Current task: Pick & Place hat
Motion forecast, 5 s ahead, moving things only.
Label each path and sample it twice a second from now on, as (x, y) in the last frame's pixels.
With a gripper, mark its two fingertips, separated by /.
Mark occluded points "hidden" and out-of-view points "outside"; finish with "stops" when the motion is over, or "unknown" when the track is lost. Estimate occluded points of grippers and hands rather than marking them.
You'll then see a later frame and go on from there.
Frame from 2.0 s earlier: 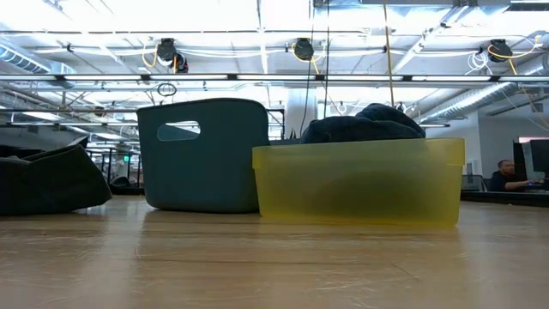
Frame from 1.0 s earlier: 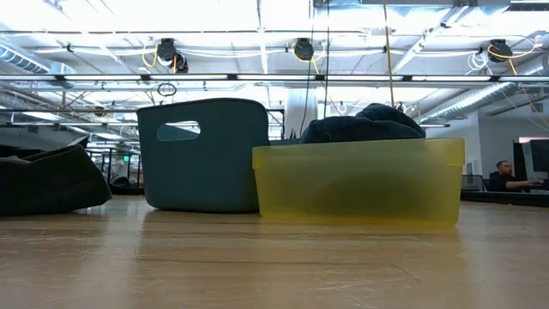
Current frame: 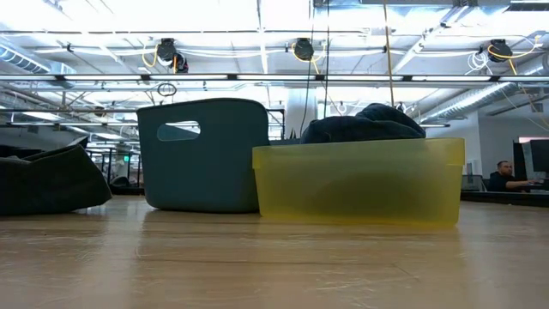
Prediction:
dark green baseball cap: hidden hidden hidden hidden (547, 142) (547, 97) (547, 58) (468, 21) (406, 13) (347, 7) (298, 4)

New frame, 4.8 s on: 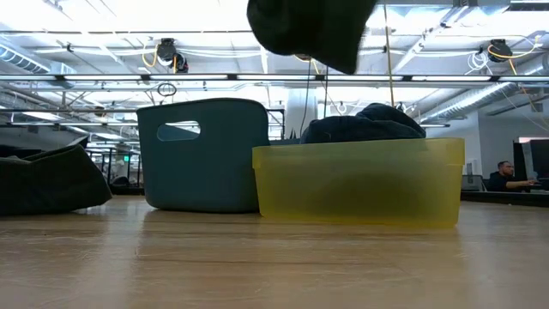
dark green baseball cap: (313, 4) (274, 4) (249, 0) (232, 0) hidden hidden (232, 0) stops

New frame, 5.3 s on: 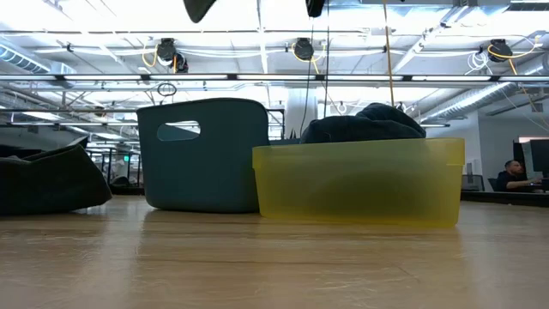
dark green baseball cap: (219, 0) (210, 0) (201, 0) (208, 13) (228, 29) (237, 51) (240, 79) (241, 111) (241, 136) (239, 153) (238, 159)
robot's left gripper: outside outside outside outside outside (234, 7)/(233, 6) (235, 31)/(234, 30) (239, 72)/(238, 71) (251, 110)/(251, 110) (256, 155)/(256, 156) (257, 172)/(257, 172)

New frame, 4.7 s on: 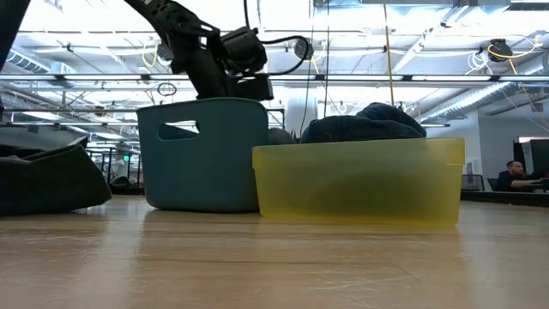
robot's left gripper: (259, 163)/(259, 163) (258, 172)/(257, 172) (258, 172)/(256, 172) (265, 144)/(265, 139) (262, 70)/(263, 40) outside outside outside outside outside outside
robot's right gripper: outside outside outside outside outside outside outside outside outside (425, 32)/(394, 22) (455, 47)/(413, 40)

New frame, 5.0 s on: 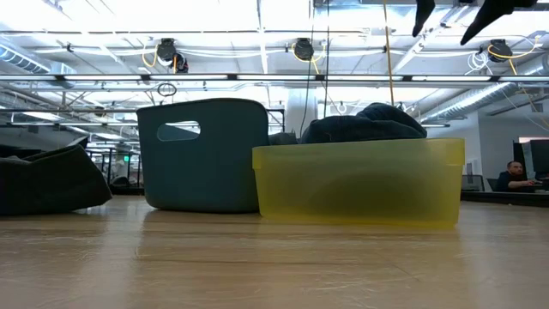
robot's right gripper: (455, 47)/(413, 40) (460, 87)/(416, 78) (455, 142)/(412, 131) (442, 170)/(403, 158) (415, 181)/(381, 169) (410, 186)/(378, 172) (405, 195)/(379, 181) (393, 188)/(389, 186) (392, 187)/(392, 187) (387, 180)/(387, 180) (395, 155)/(395, 155)

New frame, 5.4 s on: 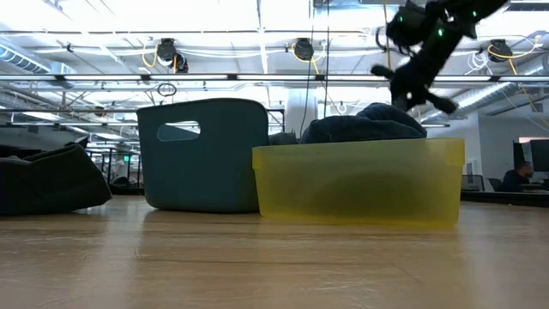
dark gray cap: hidden (343, 83) (341, 46) (342, 22) (336, 2) hidden hidden hidden hidden hidden hidden
robot's right gripper: (387, 122)/(387, 122) (368, 79)/(368, 79) (367, 45)/(367, 45) (369, 22)/(369, 22) outside outside outside outside outside outside outside

